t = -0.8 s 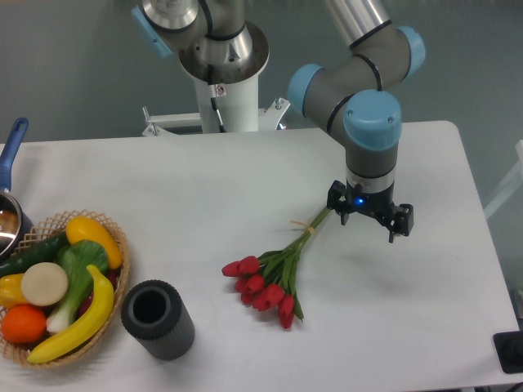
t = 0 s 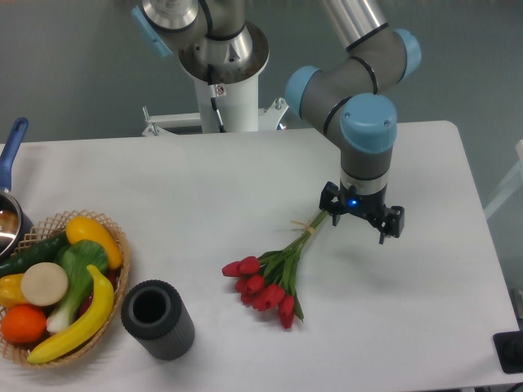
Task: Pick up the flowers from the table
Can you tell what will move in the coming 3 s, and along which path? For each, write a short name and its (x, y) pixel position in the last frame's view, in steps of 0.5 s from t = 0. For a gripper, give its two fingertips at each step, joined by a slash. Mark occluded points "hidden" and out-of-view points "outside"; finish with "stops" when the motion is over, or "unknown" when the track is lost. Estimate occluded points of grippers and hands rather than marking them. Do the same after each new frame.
robot gripper: (335, 225)/(382, 243) (312, 231)/(357, 250) (290, 237)/(332, 257) (277, 243)/(314, 262) (277, 249)/(304, 263) (277, 255)/(295, 263) (277, 259)/(289, 264)

